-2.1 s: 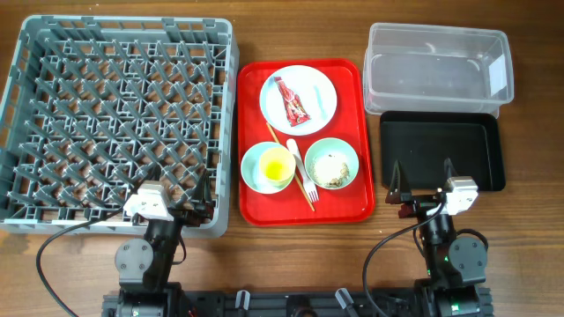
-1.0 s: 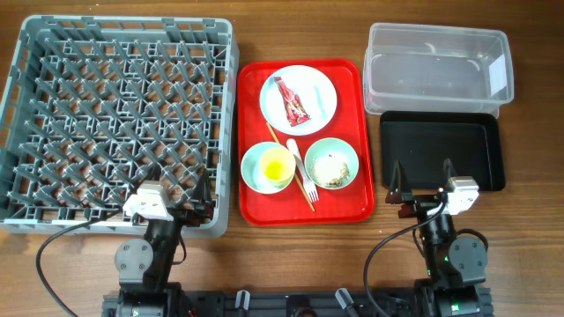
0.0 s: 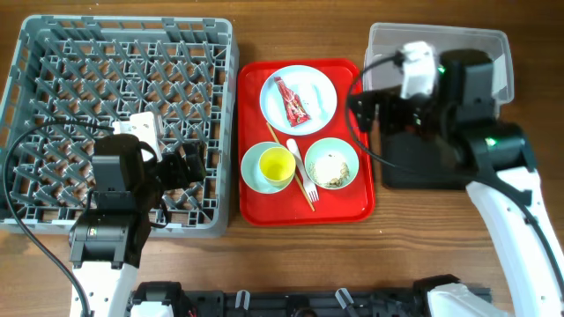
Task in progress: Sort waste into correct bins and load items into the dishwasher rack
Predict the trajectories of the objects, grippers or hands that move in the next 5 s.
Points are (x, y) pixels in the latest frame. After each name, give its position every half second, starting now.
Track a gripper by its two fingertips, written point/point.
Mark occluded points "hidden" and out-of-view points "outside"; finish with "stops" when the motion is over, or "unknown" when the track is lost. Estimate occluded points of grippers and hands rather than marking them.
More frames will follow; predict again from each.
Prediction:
red wrapper: (293, 103) (293, 103) (293, 104) (292, 105) hidden hidden (405, 72) hidden (418, 77) stops
crumpled white napkin: (316, 97) (323, 78) (330, 59) hidden hidden (393, 88) (392, 88) hidden hidden (392, 88) (392, 88)
robot's right gripper: (346, 98)/(388, 88) (302, 90)/(332, 85) (318, 104)/(319, 104) (375, 46)/(414, 61) (272, 116)/(307, 102) (292, 117)/(297, 115) (397, 46)/(426, 63) (350, 108)/(384, 113) (305, 166)/(332, 168) (315, 173)/(324, 173) (325, 176)/(328, 176)

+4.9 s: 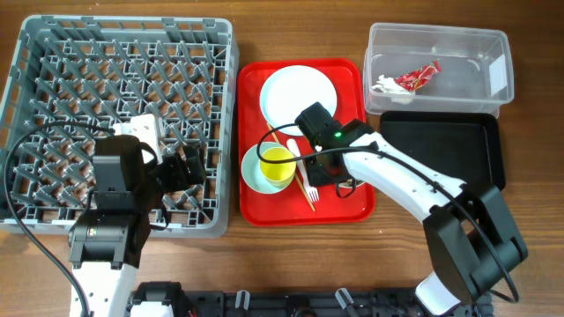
light green bowl: (339, 164) (357, 166) (409, 129) (417, 126) (426, 124) (384, 111) (328, 96) (310, 99) (302, 108) (297, 113) (297, 113)
rice and food scraps: (339, 170) (356, 173) (410, 141) (418, 155) (424, 154) stops
yellow cup: (277, 166) (282, 168) (282, 168) (282, 168) (282, 168) (282, 168) (282, 168) (284, 169) (286, 170) (284, 158) (277, 129)
robot's left gripper: (156, 154)/(201, 148) (156, 155)/(201, 149) (156, 155)/(201, 149) (156, 157)/(201, 150) (156, 157)/(201, 150) (156, 157)/(201, 151) (156, 157)/(201, 151) (156, 158)/(201, 151) (156, 158)/(201, 151) (172, 152)/(214, 148) (249, 104)/(259, 132)
robot's right gripper: (324, 176)/(328, 175) (327, 164)/(328, 164) (398, 120)/(398, 120) (427, 111)/(427, 111) (450, 102)/(450, 102) (419, 129)/(419, 130) (330, 97)/(330, 97) (281, 131)/(288, 128) (292, 164)/(309, 160) (300, 126)/(300, 126) (291, 117)/(291, 117)

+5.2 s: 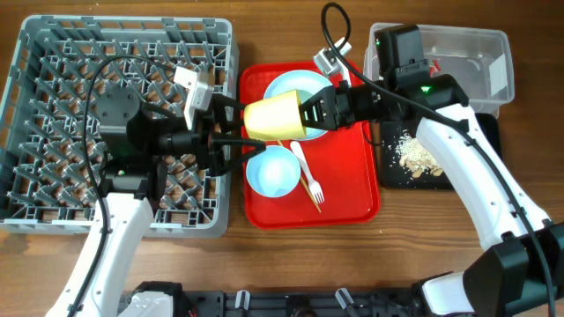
yellow cup: (274, 117) (270, 117) (266, 116) (263, 115) (173, 130) (136, 168) (139, 172) stops
light blue bowl: (272, 171) (272, 171) (272, 171) (272, 171) (272, 171) (272, 171) (272, 171) (272, 171) (272, 171) hidden (180, 95)
robot's left gripper: (261, 114)/(263, 146) (269, 113)/(271, 148) (268, 111)/(271, 137) (254, 114)/(257, 129) (161, 144)/(178, 133) (119, 177)/(141, 163) (115, 183)/(156, 158) (243, 131)/(283, 136) (297, 180)/(297, 180) (252, 116)/(252, 116) (164, 85)/(164, 85)
robot's right gripper: (289, 119)/(289, 119) (289, 121)/(289, 121) (289, 121)/(289, 121) (288, 117)/(291, 119) (344, 130)/(359, 132) (359, 134)/(376, 135) (357, 137)/(379, 139) (393, 126)/(438, 145) (399, 129)/(444, 149) stops

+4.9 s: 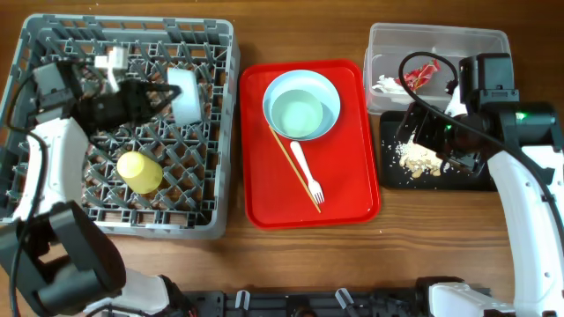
light green bowl: (297, 113) (297, 113) (297, 113) (297, 113) (297, 113) hidden (190, 81) (174, 95) (168, 92) stops
light blue bowl: (185, 96) (162, 89) (141, 117) stops
light blue plate: (301, 105) (301, 105) (301, 105) (301, 105) (297, 106) (290, 108) stops
wooden chopstick: (295, 169) (295, 169) (295, 169) (295, 169) (289, 173) (280, 179) (280, 179) (280, 179) (280, 179) (273, 172) (250, 156)
robot's left gripper: (180, 90)/(180, 90) (155, 84)/(155, 84) (101, 117)/(99, 97) (232, 84)/(270, 92) (296, 126)/(308, 131) (286, 83)/(286, 83) (180, 76)/(180, 76) (131, 81)/(139, 61) (248, 158)/(290, 149) (268, 178)/(271, 177) (237, 132)/(237, 132)

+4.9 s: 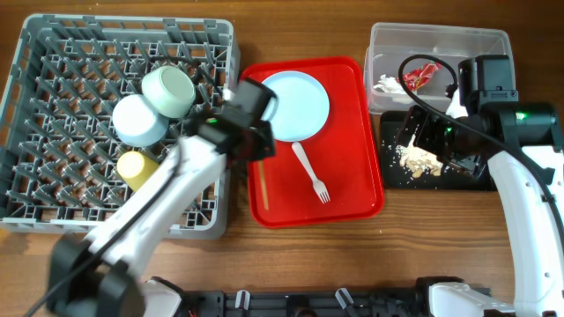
light blue plate: (291, 107) (291, 107) (291, 107) (291, 107) (291, 107) (291, 107) (290, 107) (289, 112) (269, 107) (217, 78) (217, 85)
wooden chopstick: (260, 159) (212, 143) (212, 143) (212, 143) hidden hidden hidden (212, 143) stops
white plastic fork: (311, 173) (311, 173) (311, 173) (311, 173) hidden hidden hidden (219, 107) stops
robot's left gripper: (261, 150)/(261, 150) (191, 112)/(219, 115) (289, 155)/(316, 153) (311, 187)/(321, 186) (307, 185)/(307, 185) (209, 114)/(212, 115) (280, 105)/(305, 117) (307, 144)/(308, 145) (297, 89)/(297, 89) (220, 67)/(220, 67) (217, 65)/(221, 63)

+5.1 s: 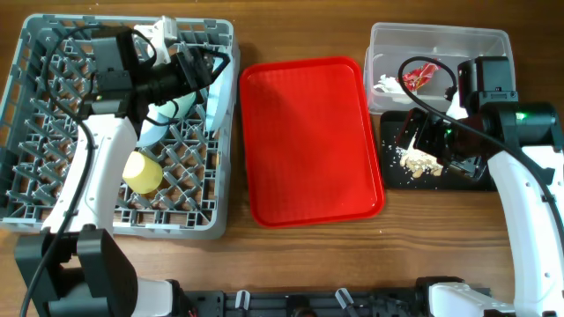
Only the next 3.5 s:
robot's left gripper: (205, 69)/(227, 60) (149, 149)/(190, 130) (139, 180)/(187, 172) (137, 182)/(186, 176) (137, 182)/(186, 176) (137, 182)/(186, 176) (137, 182)/(186, 176) (160, 159)/(204, 165)
robot's right gripper: (399, 138)/(444, 158) (367, 112)/(412, 115) (402, 156)/(452, 156) (402, 154)/(452, 155) (428, 156)/(480, 155) (398, 163)/(446, 158) stops

